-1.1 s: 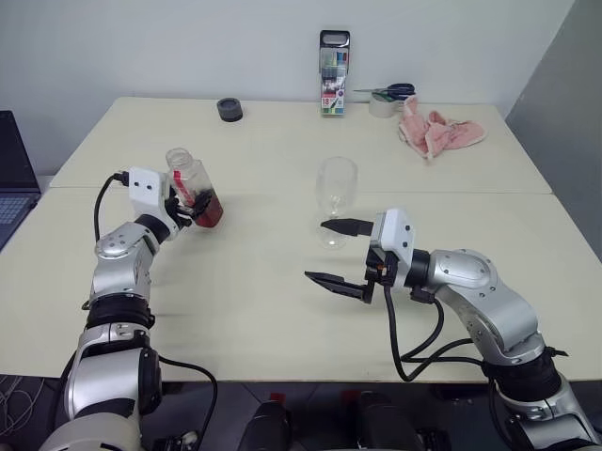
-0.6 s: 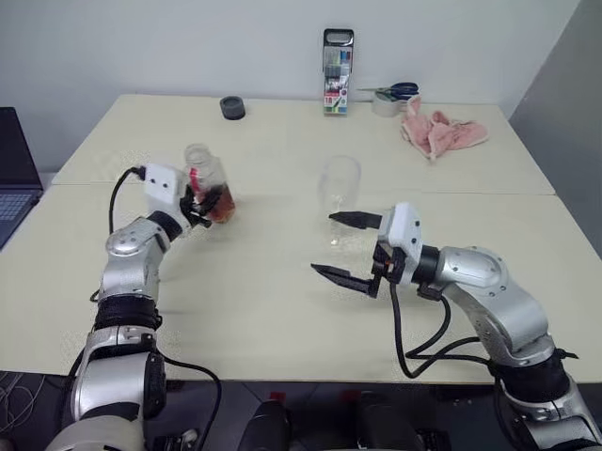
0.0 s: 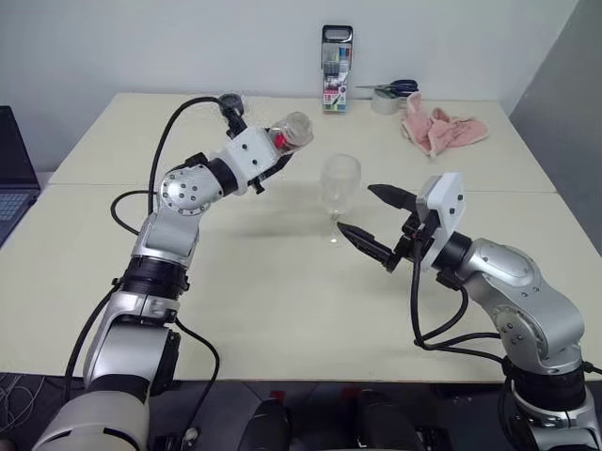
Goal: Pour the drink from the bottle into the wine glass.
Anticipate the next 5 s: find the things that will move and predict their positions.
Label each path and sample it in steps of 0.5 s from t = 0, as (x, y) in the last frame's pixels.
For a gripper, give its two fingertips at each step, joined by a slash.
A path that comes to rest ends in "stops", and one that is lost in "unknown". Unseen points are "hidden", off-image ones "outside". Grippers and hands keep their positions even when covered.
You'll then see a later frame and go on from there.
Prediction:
clear plastic drink bottle with red label: (280, 144) (296, 138) (308, 131) (312, 123) (315, 123) (311, 119) (306, 111) (304, 107) stops
left gripper: (265, 130)/(293, 154) (297, 121)/(303, 153) (314, 116)/(309, 150) (317, 105)/(312, 142) (320, 106)/(314, 142) (316, 103)/(310, 140) (312, 93)/(306, 131) (311, 88)/(306, 126) stops
right gripper: (368, 187)/(337, 223) (374, 185)/(341, 217) (377, 189)/(344, 218) (379, 189)/(346, 218) (380, 193)/(347, 221) (381, 192)/(347, 221) (379, 192)/(346, 222) (377, 193)/(344, 222) (374, 194)/(340, 222) stops

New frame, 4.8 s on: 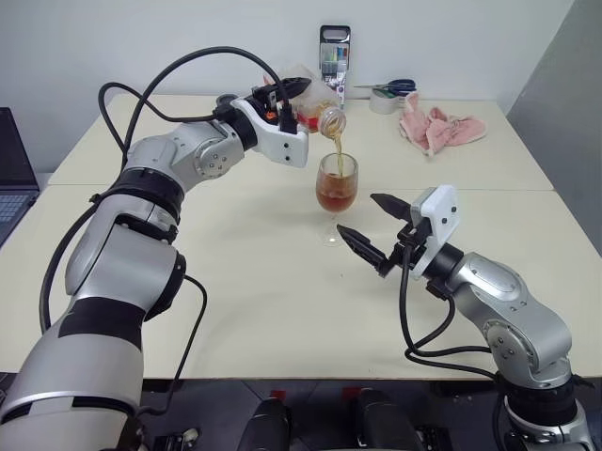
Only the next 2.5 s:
clear plastic drink bottle with red label: (305, 100) (305, 108) (258, 115) (235, 145) (211, 176) (198, 195)
left gripper: (311, 81)/(306, 119) (309, 88)/(305, 127) (245, 102)/(276, 119) (223, 139)/(255, 153) (200, 176)/(234, 186) (187, 200)/(222, 209)
right gripper: (370, 195)/(336, 225) (373, 188)/(339, 219) (357, 192)/(325, 229) (343, 200)/(315, 239) (328, 208)/(304, 250) (325, 217)/(303, 260)

